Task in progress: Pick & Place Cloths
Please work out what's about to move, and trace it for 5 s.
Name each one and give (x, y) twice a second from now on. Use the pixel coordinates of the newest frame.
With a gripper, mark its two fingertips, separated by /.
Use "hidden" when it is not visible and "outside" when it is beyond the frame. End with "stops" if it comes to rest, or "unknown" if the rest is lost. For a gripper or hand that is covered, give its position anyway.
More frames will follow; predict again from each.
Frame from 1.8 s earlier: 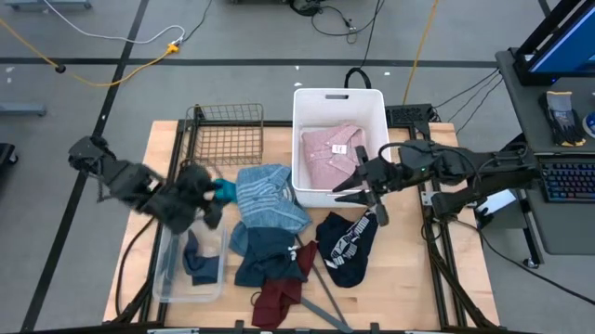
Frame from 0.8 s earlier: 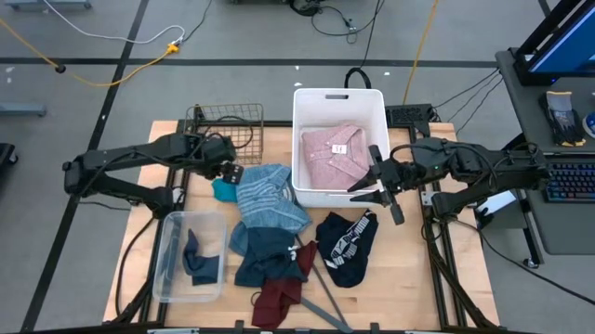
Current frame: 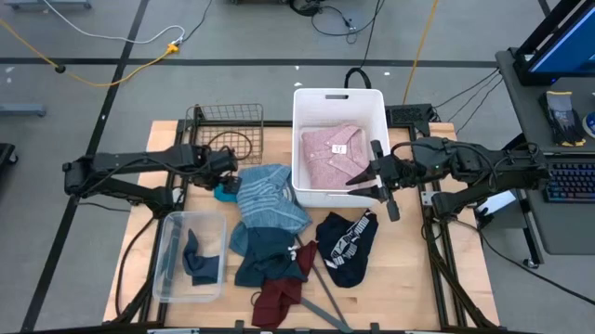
teal sock: (225, 190) (225, 190) (226, 190) (229, 191) (232, 191) (229, 187) (225, 176) (242, 176) (258, 177) (245, 221) (205, 258)
robot's left gripper: (214, 185)/(230, 189) (211, 188)/(229, 193) (211, 191)/(229, 196) (216, 192)/(232, 197) (222, 195)/(226, 196) (224, 193)/(224, 193) (217, 173)/(217, 173) (230, 163)/(230, 163) (249, 181)/(249, 181) (233, 222)/(233, 222) (199, 258)/(199, 258)

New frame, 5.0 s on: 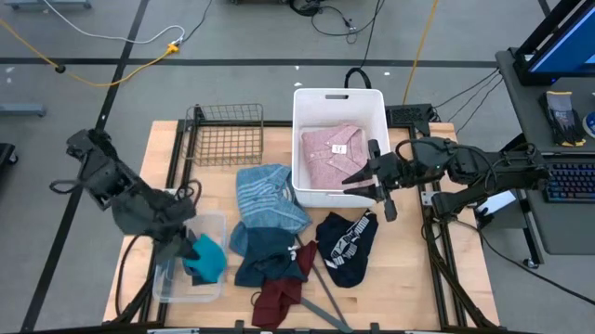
teal sock: (205, 258) (200, 254) (197, 253) (199, 254) (202, 249) (206, 243) stops
robot's left gripper: (199, 258)/(199, 258) (179, 248)/(179, 248) (187, 250)/(187, 250) (190, 255)/(190, 255) (187, 247)/(190, 253) (177, 245)/(183, 259) (204, 222)/(212, 235) (251, 216)/(257, 230) (266, 219)/(270, 234) (256, 224)/(259, 238) (246, 218)/(250, 232)

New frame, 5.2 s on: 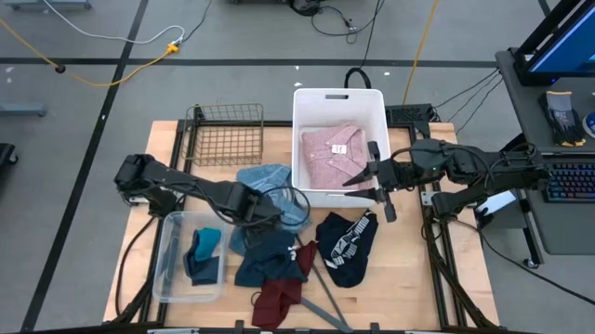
robot's left gripper: (245, 214)/(250, 227) (239, 215)/(244, 228) (238, 215)/(245, 227) (234, 218)/(239, 231) (231, 217)/(237, 229) (234, 217)/(240, 229) (233, 224)/(238, 236) (237, 230)/(238, 234) (240, 229)/(240, 230) (239, 220)/(239, 220) (246, 205)/(246, 205)

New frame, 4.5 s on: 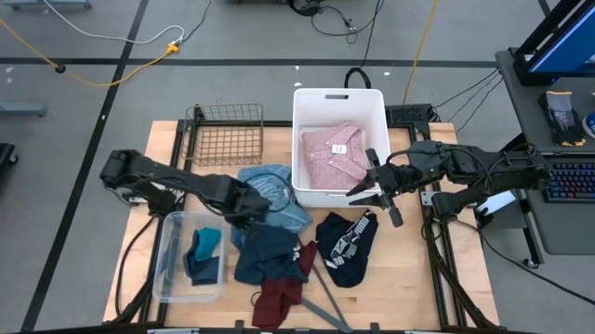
steel blue sock: (244, 235) (238, 233) (232, 232) (226, 230) (190, 242) (178, 247) (197, 244) (201, 249) (200, 258) (201, 261) (201, 263)
robot's left gripper: (239, 220)/(239, 220) (246, 205)/(246, 205) (247, 195)/(247, 195) (214, 220)/(214, 220) (178, 246)/(178, 246) (168, 231)/(168, 231) (187, 237)/(187, 237) (196, 248)/(196, 248) (192, 257)/(192, 258) (192, 252)/(195, 261) (183, 251)/(189, 272)
robot's right gripper: (349, 203)/(347, 196) (349, 203)/(347, 196) (348, 202)/(346, 195) (343, 183)/(343, 176) (343, 177)/(343, 170) (343, 177)/(343, 170) (343, 178)/(343, 171) (343, 178)/(343, 172) (345, 191)/(344, 184) (346, 193)/(345, 186) (347, 195)/(345, 188)

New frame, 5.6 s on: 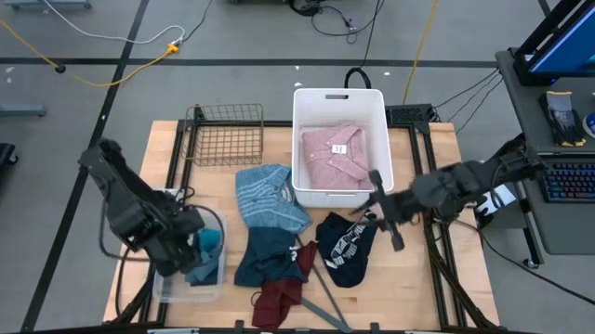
navy underwear with white lettering: (346, 247) (346, 247) (346, 247) (346, 247) (345, 247) (345, 247) (344, 249) (342, 253) (324, 253) (312, 240) (307, 232)
robot's left gripper: (191, 231)/(200, 250) (210, 188)/(216, 208) (207, 172)/(213, 191) (207, 170)/(214, 189) (221, 188)/(226, 207) (220, 185)/(223, 202) (224, 188)/(226, 205) (226, 189)/(229, 205) (241, 194)/(243, 210) (253, 189)/(254, 207) (274, 195)/(272, 216)
robot's right gripper: (351, 223)/(349, 216) (364, 241)/(363, 238) (368, 252)/(368, 245) (364, 260)/(365, 243) (356, 251)/(360, 235) (355, 248)/(361, 235) (362, 241)/(365, 236) (358, 255)/(358, 255) (335, 243)/(335, 243) (323, 218)/(323, 218) (304, 217)/(304, 217)

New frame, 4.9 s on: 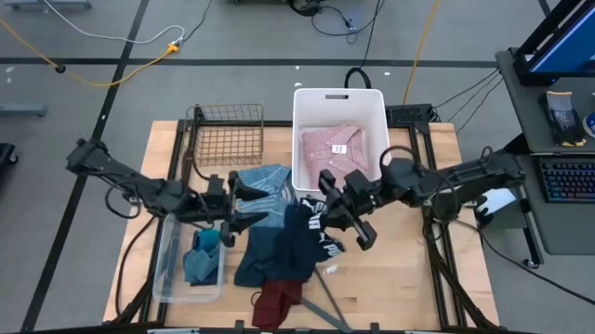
navy underwear with white lettering: (310, 234) (298, 224) (286, 214) (288, 213) (290, 217) (275, 224) (229, 172) (211, 133) (202, 101) (227, 95) (223, 106)
robot's left gripper: (270, 194)/(268, 214) (281, 193)/(275, 218) (283, 195)/(276, 220) (297, 194)/(290, 215) (308, 206)/(306, 210) (290, 223)/(290, 223) (242, 161)/(242, 161) (205, 98)/(205, 98) (215, 75)/(215, 75) (233, 75)/(233, 75) (234, 101)/(234, 101)
robot's right gripper: (307, 220)/(307, 220) (291, 211)/(291, 211) (281, 196)/(281, 196) (280, 191)/(279, 190) (281, 197)/(281, 196) (295, 228)/(290, 221) (319, 244)/(311, 237) (308, 228)/(305, 223) (308, 207)/(308, 207) stops

